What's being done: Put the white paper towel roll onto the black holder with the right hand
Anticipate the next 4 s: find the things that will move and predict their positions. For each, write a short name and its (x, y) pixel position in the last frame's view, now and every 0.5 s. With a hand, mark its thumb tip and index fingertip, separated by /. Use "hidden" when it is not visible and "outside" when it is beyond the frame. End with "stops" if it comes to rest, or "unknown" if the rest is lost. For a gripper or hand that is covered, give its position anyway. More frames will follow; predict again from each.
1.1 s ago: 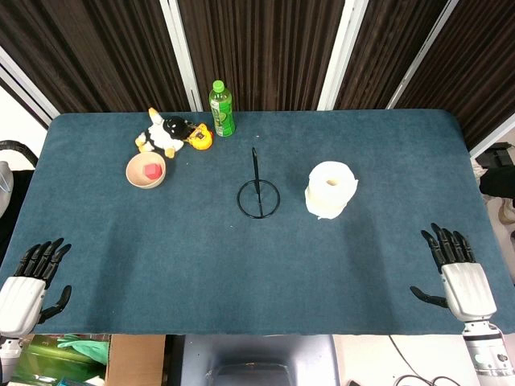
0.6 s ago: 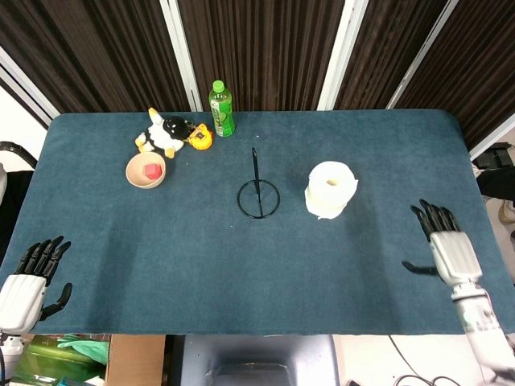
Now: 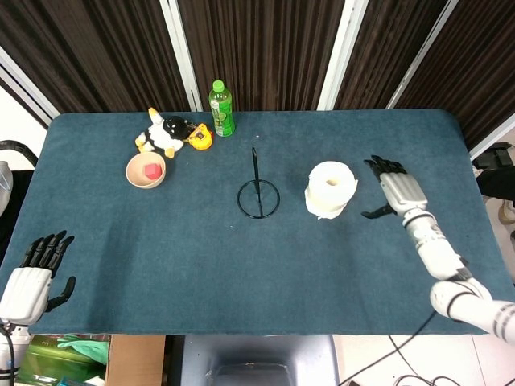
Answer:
white paper towel roll: (330, 190) (330, 190) (329, 190) (327, 192) (320, 163) (291, 140) (260, 143) (261, 159) (267, 188)
right robot hand: (361, 213)/(365, 160) (341, 207)/(344, 158) (329, 207)/(332, 160) (325, 202)/(332, 164) (321, 181)/(328, 130) (293, 164)/(302, 103) (260, 164)/(267, 108) (262, 172)/(270, 115) (278, 175)/(283, 108)

